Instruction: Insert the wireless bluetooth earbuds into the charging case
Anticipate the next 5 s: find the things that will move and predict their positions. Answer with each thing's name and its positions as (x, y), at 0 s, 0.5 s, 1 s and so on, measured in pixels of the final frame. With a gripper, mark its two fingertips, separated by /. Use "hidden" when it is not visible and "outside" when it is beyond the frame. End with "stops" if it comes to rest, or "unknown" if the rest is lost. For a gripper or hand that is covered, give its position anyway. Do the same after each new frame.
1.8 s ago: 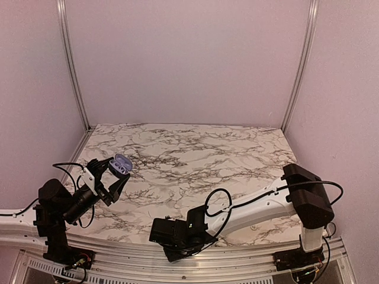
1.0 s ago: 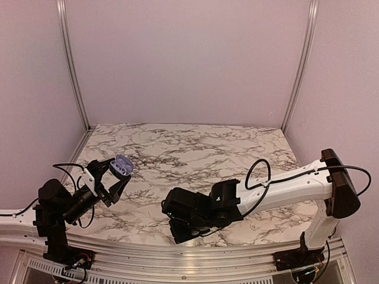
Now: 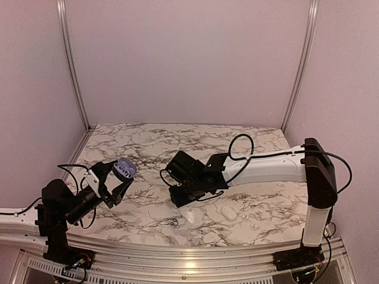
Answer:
purple charging case: (124, 169) (125, 169) (125, 170) (126, 170) (126, 170) (126, 170) (127, 171) (138, 183) (148, 198) (153, 206) (154, 207)
shiny purple earbud: (174, 222) (174, 222) (172, 223) (166, 224) (162, 224) (158, 223) (156, 218) (171, 190) (166, 194) (158, 200) (153, 202)
robot's left gripper: (118, 163)/(132, 178) (119, 163)/(132, 179) (119, 163)/(132, 179) (119, 164)/(133, 179) (119, 164)/(133, 179) (119, 164)/(133, 179) (119, 164)/(133, 179) (132, 174)/(143, 193) (146, 189)/(152, 210) (151, 196)/(155, 217) (152, 196)/(156, 217)
robot's right gripper: (173, 200)/(182, 197) (177, 216)/(184, 213) (174, 219)/(179, 218) (167, 224)/(172, 222) (164, 226)/(166, 225) (161, 222)/(161, 222) (159, 219)/(159, 219) (177, 189)/(177, 189) (174, 192)/(174, 192) (162, 199)/(162, 199) (154, 201)/(154, 201)

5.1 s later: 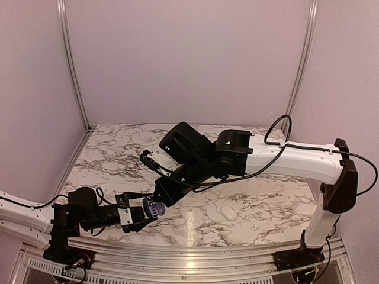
purple charging case: (154, 207) (155, 207) (155, 207) (155, 206) (155, 206) (154, 205) (152, 202) (151, 203) (150, 203) (154, 191) (153, 179)
robot's left gripper: (152, 196)/(156, 217) (152, 196)/(157, 217) (152, 196)/(157, 218) (152, 195)/(157, 216) (152, 195)/(157, 216) (152, 195)/(157, 216) (149, 192)/(155, 213) (150, 193)/(156, 214) (150, 193)/(156, 214) (152, 184)/(160, 204) (147, 167)/(158, 179)
robot's right gripper: (154, 200)/(154, 200) (157, 200)/(157, 200) (155, 200)/(155, 200) (154, 201)/(154, 201) (152, 202)/(152, 202) (150, 202)/(155, 199) (176, 192)/(179, 190) (166, 199)/(167, 198) (156, 205)/(157, 204) (170, 188)/(172, 186) (202, 194)/(205, 193)

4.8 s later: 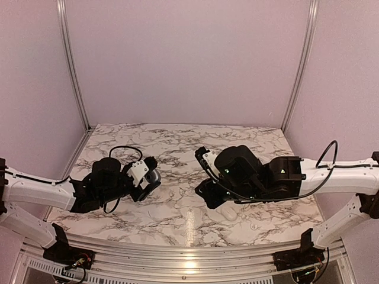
purple charging case: (153, 177) (152, 183) (154, 186) stops
white charging case: (229, 213) (229, 213) (229, 213) (229, 213) (229, 213) (222, 217) (219, 219) (205, 217) (199, 214) (195, 196) (184, 194)
robot's left gripper: (148, 168)/(158, 182) (150, 177)/(160, 186) (148, 180)/(162, 192) (145, 173)/(161, 185) (141, 167)/(157, 179) (140, 166)/(157, 178) (142, 166)/(158, 179) (144, 167)/(160, 181) (151, 171)/(164, 191) (157, 176)/(163, 202) (168, 182)/(169, 200)
robot's right gripper: (196, 190)/(199, 189) (211, 195)/(214, 194) (213, 195)/(217, 194) (219, 199)/(229, 196) (223, 209)/(233, 206) (215, 218)/(224, 216) (216, 220)/(224, 218) (203, 215)/(204, 214) (200, 216)/(202, 215) (197, 195)/(198, 194) (187, 194)/(189, 192)

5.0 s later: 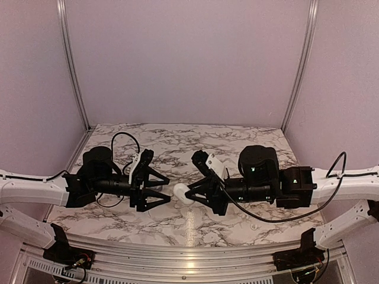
white charging case: (184, 194) (179, 192) (176, 190) (176, 190) (177, 191) (174, 196) (172, 197) (172, 198) (170, 200) (169, 206) (169, 205)
robot's left gripper: (169, 182)/(170, 199) (172, 185)/(172, 196) (174, 187)/(173, 194) (175, 189)/(175, 193) (175, 192)/(174, 197) (171, 197)/(169, 202) (170, 194)/(169, 200) (170, 196)/(169, 202) (168, 201)/(166, 207) stops
robot's right gripper: (187, 193)/(188, 191) (182, 191)/(183, 189) (179, 189)/(180, 187) (179, 191)/(180, 189) (183, 184)/(187, 178) (183, 185)/(188, 177) (181, 198)/(190, 182) (175, 206)/(187, 187) (179, 198)/(191, 179) (179, 198)/(191, 178) (170, 216)/(181, 193)

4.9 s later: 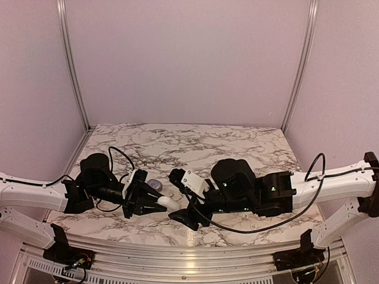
white charging case: (169, 205) (169, 204) (169, 204) (169, 204) (168, 204) (168, 203) (169, 203) (168, 203) (163, 212) (161, 216) (160, 222)
robot's left gripper: (168, 202)/(166, 208) (168, 203)/(166, 209) (167, 204)/(166, 210) (167, 204)/(165, 210) (167, 204)/(166, 210) (168, 202)/(166, 209) (166, 202)/(165, 208) (166, 202)/(164, 209) (161, 210)/(158, 217) (159, 214)/(156, 221) (157, 219)/(154, 225)
robot's right gripper: (170, 216)/(181, 193) (173, 205)/(187, 182) (174, 201)/(189, 178) (174, 201)/(189, 179) (171, 212)/(182, 188) (187, 189)/(205, 169) (226, 199)/(243, 194) (232, 207)/(249, 204) (230, 217)/(246, 215) (221, 222)/(234, 220) (207, 225)/(219, 221)

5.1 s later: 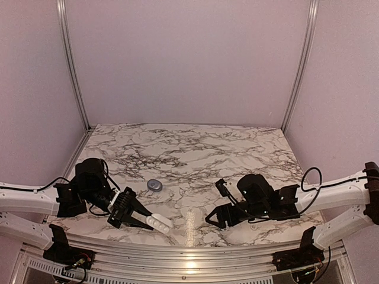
white charging case: (159, 223) (168, 220) (177, 218) (177, 218) (178, 219) (177, 220) (176, 222) (177, 221) (185, 214) (187, 210) (184, 213)
robot's left gripper: (157, 221)/(153, 228) (159, 221)/(156, 228) (176, 215)/(172, 221) (177, 215)/(174, 221) (178, 214)/(174, 219) (176, 217)/(172, 223) (176, 220)/(171, 225) (178, 219)/(174, 224) (185, 211)/(182, 217) stops
robot's right gripper: (206, 220)/(219, 216) (215, 206)/(227, 202) (199, 231)/(210, 213) (174, 226)/(189, 204) (177, 221)/(193, 199) (184, 216)/(200, 194) (184, 221)/(200, 199) (185, 227)/(198, 204) (175, 223)/(191, 202) (183, 216)/(200, 195) (190, 211)/(207, 191)

